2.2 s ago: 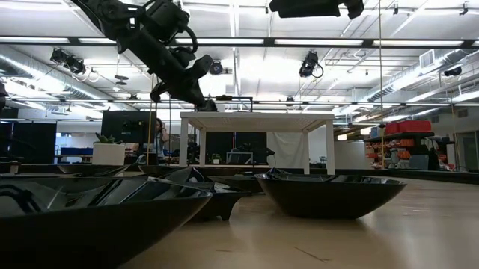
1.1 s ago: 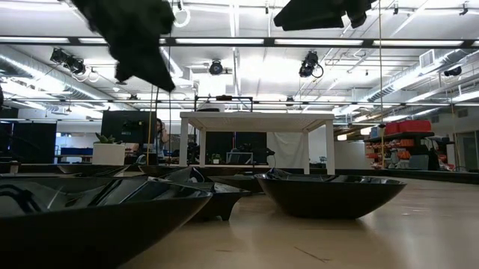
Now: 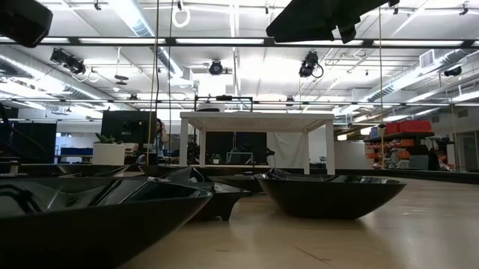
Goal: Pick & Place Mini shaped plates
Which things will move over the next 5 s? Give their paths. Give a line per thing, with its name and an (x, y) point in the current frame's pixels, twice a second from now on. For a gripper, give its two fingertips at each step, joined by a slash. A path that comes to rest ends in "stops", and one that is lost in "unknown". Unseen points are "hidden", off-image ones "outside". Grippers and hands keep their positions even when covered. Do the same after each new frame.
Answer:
black oval plate: hidden hidden hidden hidden hidden hidden (192, 77) (235, 83) (247, 76) (255, 73) (250, 85)
robot's left gripper: outside outside outside outside outside outside (203, 68)/(203, 68) (221, 81)/(221, 80) (230, 72)/(231, 71) (226, 30)/(230, 18) (209, 15)/(213, 1)
robot's right gripper: (268, 33)/(276, 40) (268, 33)/(276, 40) (268, 32)/(275, 39) (268, 32)/(275, 39) (267, 33)/(275, 40) (278, 44)/(284, 48) (281, 46)/(284, 60) (261, 57)/(269, 73) (259, 60)/(262, 68) (263, 60)/(263, 61) (247, 66)/(247, 66)

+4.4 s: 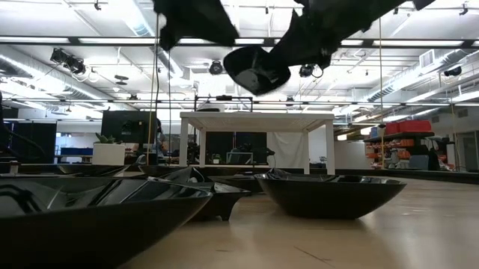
black oval plate: (256, 70) (251, 83) (246, 96) (248, 101) (249, 106) (251, 111) stops
black oval plate: (329, 195) (329, 195) (329, 195) (329, 195) (329, 195) (329, 195) (329, 195) (329, 195) (331, 177) (342, 195) (341, 195)
black square plate: (241, 184) (241, 184) (241, 184) (241, 184) (241, 184) (241, 184) (241, 184) (241, 184) (241, 183) (244, 150) (266, 38)
robot's left gripper: (233, 43)/(237, 36) (210, 15)/(215, 0) (207, 21)/(211, 7) (206, 21)/(211, 9) (202, 27)/(206, 15) (112, 56)/(113, 49) (106, 81)/(110, 72) (123, 96)/(130, 89) (128, 92)/(134, 84) (128, 92)/(134, 84) (131, 88)/(138, 80)
robot's right gripper: (262, 67)/(263, 68) (253, 56)/(253, 56) (243, 91)/(243, 91) (243, 97)/(243, 97) (245, 65)/(246, 67) (263, 14)/(261, 17) (298, 115)/(297, 119) (262, 158)/(247, 155) (268, 189)/(257, 183) (261, 167)/(260, 167) (275, 22)/(275, 22)

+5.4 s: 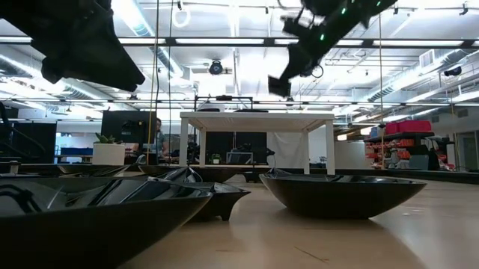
black oval plate: (341, 195) (341, 195) (341, 195) (341, 195) (341, 195) (341, 195) (341, 195) (313, 160) (277, 117) (250, 98) (251, 111)
black square plate: (279, 87) (281, 108) (285, 110) hidden hidden hidden hidden hidden hidden hidden hidden
robot's left gripper: (136, 89)/(143, 81) (139, 91)/(147, 84) (139, 91)/(147, 84) (139, 91)/(147, 84) (140, 90)/(147, 83) (140, 90)/(148, 82) (140, 90)/(148, 82) (140, 90)/(148, 82) (142, 89)/(150, 82) (146, 96)/(155, 89) (146, 96)/(154, 89)
robot's right gripper: (279, 83)/(279, 83) (281, 106)/(281, 106) (288, 109)/(288, 109) (279, 85)/(282, 85) (277, 61)/(272, 71) (328, 169)/(317, 176) (313, 179)/(306, 186) (300, 132)/(300, 132) (267, 52)/(268, 52) (252, 91)/(252, 91) (249, 81)/(250, 83)

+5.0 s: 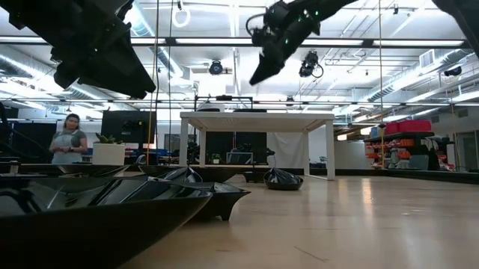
small round black dish: (93, 170) (93, 170) (93, 170) (95, 166) (126, 134) (212, 73) (209, 98) (210, 108) stops
robot's left gripper: (146, 96)/(154, 89) (99, 127)/(107, 122) (62, 175)/(76, 172) (89, 178)/(93, 177) (121, 133)/(122, 133) (207, 78)/(207, 78) (204, 99)/(205, 99) (203, 104)/(207, 103) (192, 101)/(198, 101) (138, 83)/(142, 83) (116, 150)/(121, 144)
robot's right gripper: (249, 81)/(250, 83) (247, 55)/(245, 56) (291, 52)/(290, 54) (280, 44)/(279, 46) (280, 44)/(279, 46) (280, 41)/(279, 43) (279, 39)/(278, 41) (277, 32)/(276, 35) (277, 33)/(276, 35) (279, 38)/(278, 39) (261, 107)/(261, 108)

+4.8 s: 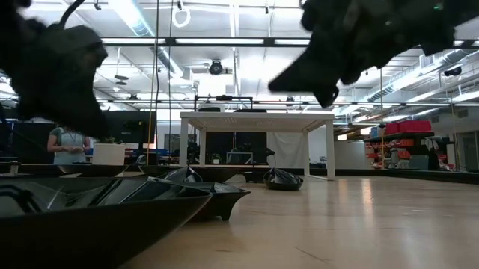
black square plate: (256, 176) (256, 176) (253, 172) (253, 171) (260, 179) (262, 168) (265, 114) (269, 61) (272, 23) (272, 51) (273, 78)
black teardrop dish: (283, 180) (283, 180) (281, 180) (282, 180) (287, 181) (287, 181) (291, 181) (294, 181) stops
robot's left gripper: (107, 139)/(112, 135) (120, 149)/(125, 143) (121, 147)/(126, 141) (122, 146)/(127, 140) (123, 145)/(127, 139) (123, 145)/(128, 139) (123, 145)/(128, 139) (124, 144)/(128, 139) (125, 143)/(129, 138) stops
robot's right gripper: (271, 87)/(271, 89) (250, 147)/(252, 147) (253, 182)/(255, 179) (259, 179)/(259, 179) (254, 170)/(254, 168) (259, 174)/(257, 172) (265, 185)/(263, 181) (266, 149)/(266, 148) outside (272, 30)/(272, 30) (273, 80)/(273, 80)

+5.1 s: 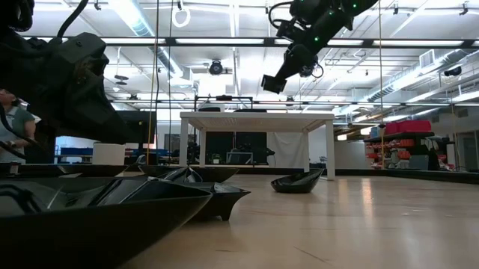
black square plate: (273, 84) (284, 94) (288, 106) (288, 107) (290, 108) (292, 111) hidden hidden hidden hidden hidden
robot's left gripper: (127, 141)/(131, 135) (127, 141)/(131, 135) (127, 140)/(132, 135) (127, 140)/(132, 135) (127, 140)/(132, 135) (127, 140)/(132, 135) (127, 140)/(132, 135) (127, 140)/(132, 135) (133, 136)/(138, 130) (134, 135)/(139, 130) (158, 97)/(162, 90)
robot's right gripper: (274, 82)/(274, 82) (283, 90)/(284, 90) (285, 104)/(285, 104) (285, 106)/(285, 106) (286, 106)/(287, 106) (286, 106)/(288, 106) (271, 64)/(272, 68) (326, 70)/(321, 76) (319, 159)/(327, 171) (302, 177)/(305, 180) (283, 155)/(283, 155)

